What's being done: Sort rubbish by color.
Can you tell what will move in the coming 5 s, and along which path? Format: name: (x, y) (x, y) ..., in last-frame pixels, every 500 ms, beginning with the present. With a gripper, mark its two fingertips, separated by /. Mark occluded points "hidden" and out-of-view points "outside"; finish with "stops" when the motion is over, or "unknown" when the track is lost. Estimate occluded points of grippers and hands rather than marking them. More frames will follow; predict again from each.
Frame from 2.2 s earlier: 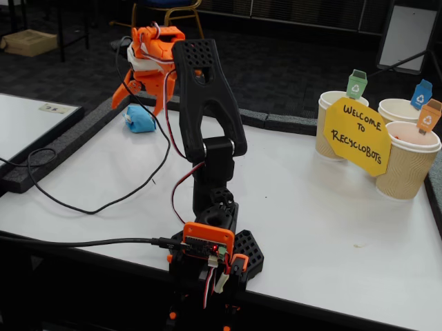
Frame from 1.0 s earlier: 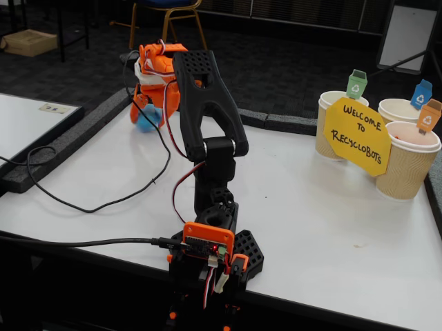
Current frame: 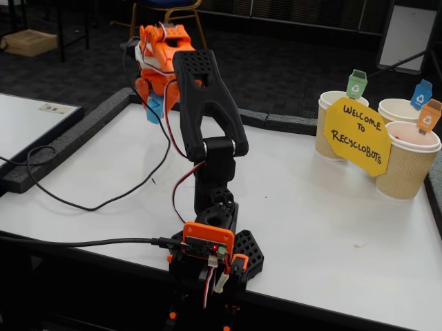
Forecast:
blue crumpled paper: (155, 108) (170, 75) (196, 61) (242, 62) (292, 65) (330, 64) (372, 57) (384, 67) (378, 89) (369, 144) (365, 166)
gripper: (161, 113)/(160, 113) (179, 82)/(178, 82) (216, 77)/(216, 75) (274, 71)/(274, 70) (307, 79)/(307, 77) (319, 80)/(319, 78) (371, 70)/(372, 69) (401, 91)/(402, 90) (407, 100)/(409, 94) (408, 104)/(411, 96) (409, 96)/(411, 92)

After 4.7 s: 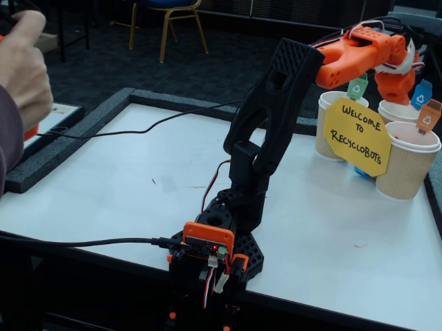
gripper: (410, 101)/(412, 92) (402, 101)/(402, 101) (325, 71)/(325, 71) (263, 72)/(263, 72) (246, 96)/(246, 96) (182, 99)/(182, 99) (181, 87)/(181, 87) (283, 94)/(283, 94) (336, 109)/(336, 109) (285, 99)/(285, 99) (262, 121)/(262, 121)

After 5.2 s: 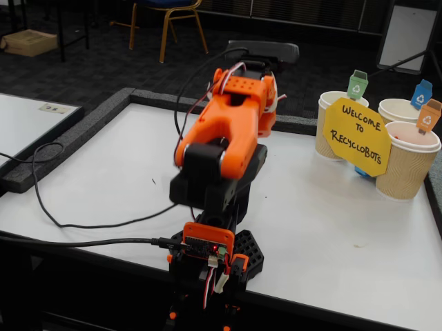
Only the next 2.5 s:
gripper: (264, 131)/(264, 131) (258, 162)/(258, 162) (257, 175)/(257, 175) stops

